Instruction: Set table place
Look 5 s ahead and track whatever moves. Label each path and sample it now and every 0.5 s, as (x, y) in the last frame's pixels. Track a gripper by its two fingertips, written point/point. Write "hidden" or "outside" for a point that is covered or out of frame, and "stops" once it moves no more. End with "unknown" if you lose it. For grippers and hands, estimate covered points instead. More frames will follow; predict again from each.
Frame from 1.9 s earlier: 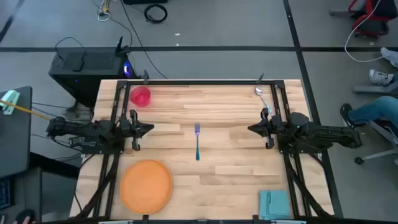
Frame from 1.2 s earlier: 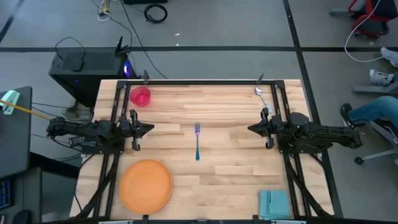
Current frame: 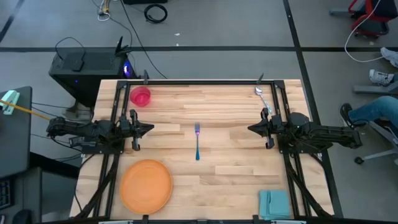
robot's left gripper: (154, 126)/(154, 127) (154, 126)/(154, 127) (154, 126)/(154, 127) (153, 125)/(153, 125) (154, 122)/(154, 122) (158, 127)/(158, 127) (163, 142)/(163, 143) (157, 152)/(158, 156) (154, 155)/(154, 159) (153, 156)/(154, 160) (152, 161)/(153, 163)

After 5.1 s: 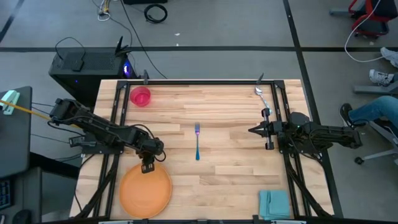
orange plate: (146, 191) (145, 191) (149, 192) (158, 185) (163, 165) (164, 152) (164, 146) stops
robot's left gripper: (152, 161)/(153, 163) (152, 162)/(153, 165) (151, 166)/(151, 167) (158, 161)/(158, 161) (159, 139)/(159, 139) (159, 126)/(159, 126) (158, 124)/(159, 127) (155, 119)/(157, 124) (147, 101)/(151, 104) (145, 96)/(149, 99) (145, 96)/(149, 99)
robot's right gripper: (248, 130)/(248, 130) (248, 130)/(248, 130) (248, 130)/(248, 130) (250, 128)/(250, 128) (239, 128)/(239, 128) (229, 127)/(229, 127) (230, 127)/(230, 127) (230, 127)/(230, 127) (230, 127)/(230, 127) (229, 125)/(229, 125) (223, 109)/(223, 109)

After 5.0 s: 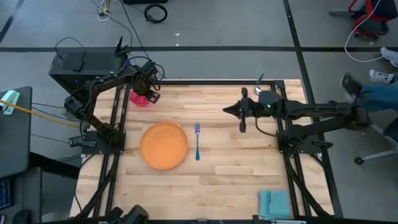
pink cup: (140, 96) (140, 96) (140, 96) (140, 96) (140, 96) (142, 100) (152, 120) (162, 133) (164, 139) stops
robot's left gripper: (145, 96)/(149, 99) (145, 95)/(150, 98) (147, 97)/(152, 99) (148, 100)/(152, 103) (148, 101)/(148, 101) (150, 106)/(150, 107) (159, 128)/(159, 128) (168, 146)/(168, 147) (167, 150)/(167, 151) stops
robot's right gripper: (223, 109)/(223, 109) (205, 103)/(205, 103) (204, 104)/(204, 103) (205, 103)/(205, 103) stops

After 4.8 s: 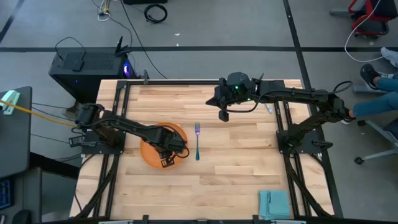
metal spoon: (263, 100) (263, 100) (263, 100) (263, 100) (263, 100) (263, 100) (263, 100) (260, 101) (257, 102) (255, 103) (252, 104)
robot's left gripper: (166, 149)/(167, 153) (166, 148)/(167, 152) (168, 140)/(169, 144) (169, 136)/(170, 140) (169, 136)/(171, 140) (172, 136)/(174, 140) stops
robot's right gripper: (206, 104)/(206, 104) (214, 99)/(214, 99) (244, 82)/(244, 82) (258, 86)/(258, 86) (259, 92)/(260, 91) (261, 97)/(265, 95) (260, 99)/(264, 97) (258, 102)/(262, 100) (256, 103)/(256, 102) (254, 103)/(254, 102) (251, 105)/(251, 104)

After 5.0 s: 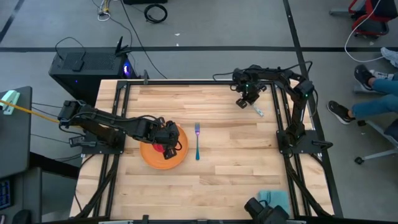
metal spoon: (252, 104) (243, 102) (230, 100) (221, 98) (215, 96) (214, 95) (212, 94) (210, 93) stops
robot's left gripper: (173, 136)/(174, 140) (174, 134)/(176, 138) (177, 133)/(179, 137) (179, 118)/(182, 122) (199, 115)/(201, 118) (206, 120)/(208, 122) (198, 117)/(199, 119) (201, 109)/(203, 113) (208, 104)/(211, 108) (209, 98)/(212, 102) (210, 97)/(212, 100)
robot's right gripper: (251, 105)/(251, 104) (241, 101)/(241, 101) (228, 100)/(228, 99) (214, 99)/(214, 99) (213, 96)/(213, 95) (213, 95)/(213, 95) (210, 94)/(211, 94) (209, 93)/(209, 92) stops

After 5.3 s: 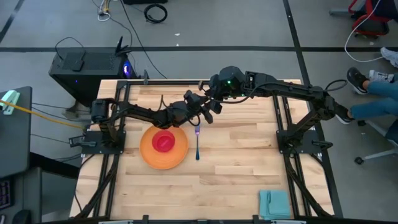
metal spoon: (209, 95) (208, 96) (208, 98) (208, 100) (193, 100) (171, 102) (160, 125) (156, 141) (156, 147) (156, 149) (156, 151)
robot's left gripper: (213, 95)/(216, 98) (216, 97)/(217, 97) (216, 98)/(217, 98) (214, 100)/(215, 101) (200, 103)/(201, 104) (174, 114)/(175, 115) (158, 141)/(158, 142) (149, 150)/(150, 151) (145, 158)/(146, 159) stops
robot's right gripper: (205, 94)/(206, 93) (206, 94)/(206, 93) (206, 95)/(206, 93) (209, 99)/(210, 94) (222, 102)/(223, 98) (227, 106)/(227, 102) stops

